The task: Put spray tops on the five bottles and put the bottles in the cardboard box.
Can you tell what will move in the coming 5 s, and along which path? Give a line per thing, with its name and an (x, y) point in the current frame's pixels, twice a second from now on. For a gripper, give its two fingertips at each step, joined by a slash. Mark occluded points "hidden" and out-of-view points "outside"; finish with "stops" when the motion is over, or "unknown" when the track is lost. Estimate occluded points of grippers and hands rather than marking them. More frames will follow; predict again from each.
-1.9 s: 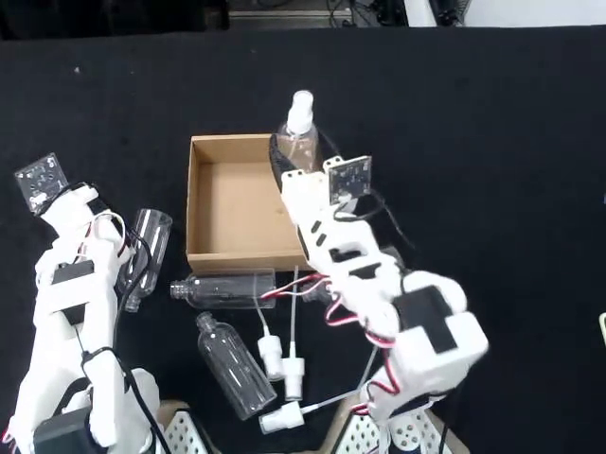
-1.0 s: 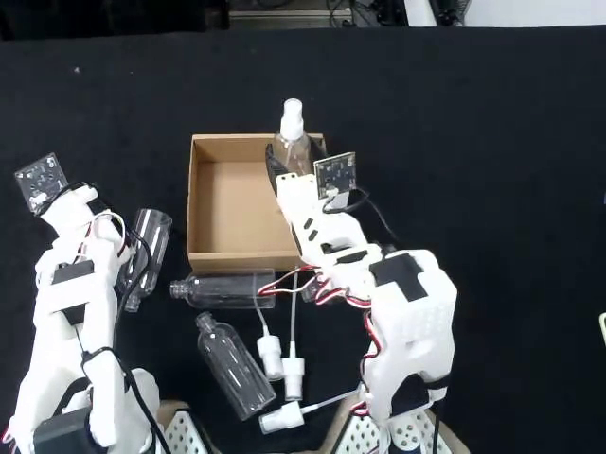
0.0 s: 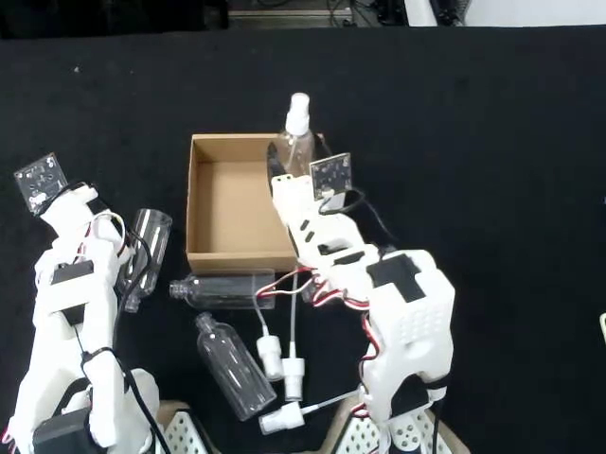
clear bottle with white spray top: (296, 145) (312, 125) (370, 112) (560, 134) (584, 184) (575, 200) (573, 204) (571, 210) (569, 217) hidden hidden
right gripper: (272, 142)/(315, 133) (286, 126)/(333, 119) (340, 115)/(390, 115) (519, 132)/(573, 155) (561, 170)/(602, 197) (554, 181)/(594, 208) (550, 186)/(593, 215) (550, 192)/(598, 228) (556, 193)/(603, 238) (572, 177)/(604, 221) (576, 176)/(604, 218)

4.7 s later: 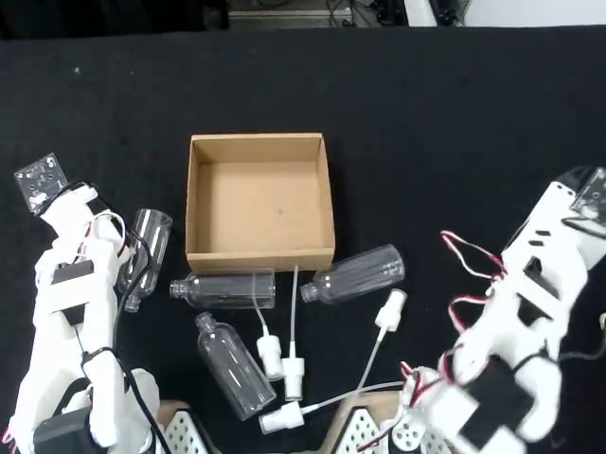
right gripper: (580, 167)/(604, 210) (574, 182)/(604, 223) (567, 197)/(604, 236) (561, 193)/(600, 234) (554, 189)/(594, 231) (553, 188)/(594, 230) (556, 194)/(595, 234) (557, 196)/(596, 234) (555, 192)/(594, 231) (554, 191)/(594, 230) (557, 187)/(596, 226)

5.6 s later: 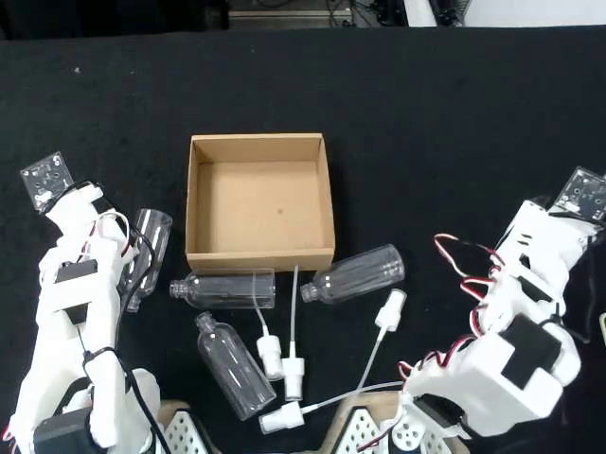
clear bottle with white spray top: (575, 209) (573, 203) (574, 207) hidden hidden (558, 166) (448, 123) (329, 131) (297, 161) (292, 159) (290, 159)
right gripper: (548, 197)/(586, 223) (549, 194)/(584, 219) (550, 194)/(586, 220) (554, 189)/(590, 216) (550, 176)/(588, 201) (539, 160)/(581, 180) (419, 115)/(471, 121) (302, 129)/(350, 123) (267, 150)/(312, 138) (265, 154)/(308, 141) (264, 156)/(307, 143)

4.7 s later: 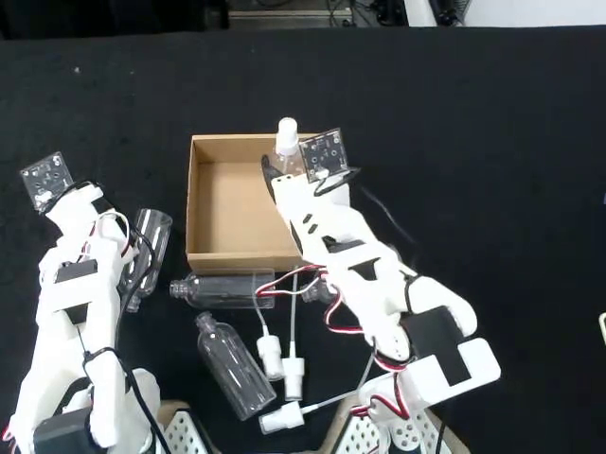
clear bottle with white spray top: (290, 159) (289, 158) (289, 155) (288, 152) (287, 150) (292, 146) stops
right gripper: (264, 156)/(307, 143) (264, 154)/(307, 141) (263, 149)/(307, 138) (263, 146)/(307, 135) (261, 145)/(307, 133) (269, 141)/(318, 132) (272, 135)/(330, 123) (278, 128)/(346, 113) (308, 146)/(376, 129) (375, 225)/(424, 202) (361, 288)/(364, 243)

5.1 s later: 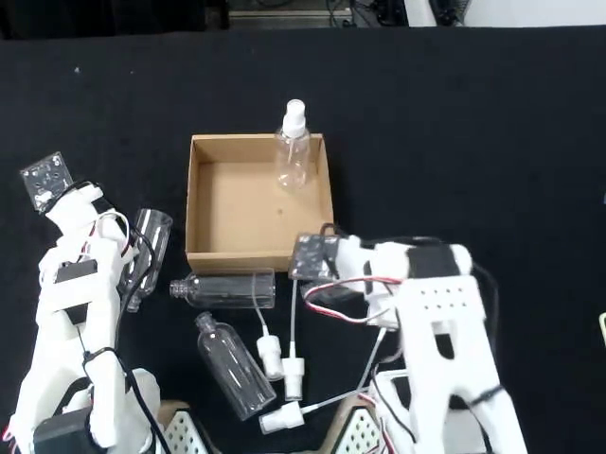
clear plastic bottle: (355, 276) (353, 288) (348, 324) (444, 270) (537, 301) (540, 310) hidden (534, 293) (530, 289) (519, 288) (514, 286)
white spray top with tube: (381, 334) (381, 334) (401, 348) stops
right gripper: (358, 301)/(352, 252) (360, 307)/(356, 267) (353, 340)/(360, 305) (439, 288)/(467, 262) (520, 307)/(556, 297) (524, 316)/(559, 304) (526, 314)/(559, 298) (522, 307)/(552, 287) (518, 302)/(547, 280) (508, 301)/(536, 278) (503, 299)/(531, 275)

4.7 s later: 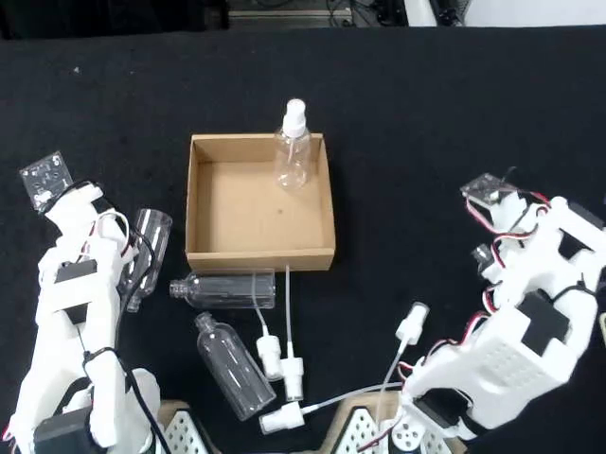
clear plastic bottle: (514, 288) (515, 284) (514, 278) (513, 268) (511, 257) (421, 254) (447, 264) hidden hidden hidden hidden
left gripper: (113, 267)/(105, 254) (113, 267)/(105, 254) (113, 267)/(105, 254) (113, 267)/(105, 254) (113, 267)/(105, 254) (108, 242)/(98, 236) (147, 250)/(135, 243) (219, 289)/(211, 280) (292, 329)/(287, 318) (358, 327)/(351, 316) (407, 321)/(391, 305)
right gripper: (503, 302)/(530, 277) (503, 298)/(531, 274) (502, 291)/(531, 268) (499, 282)/(531, 259) (497, 272)/(530, 251) (404, 267)/(442, 253) (428, 269)/(467, 270) outside outside outside outside

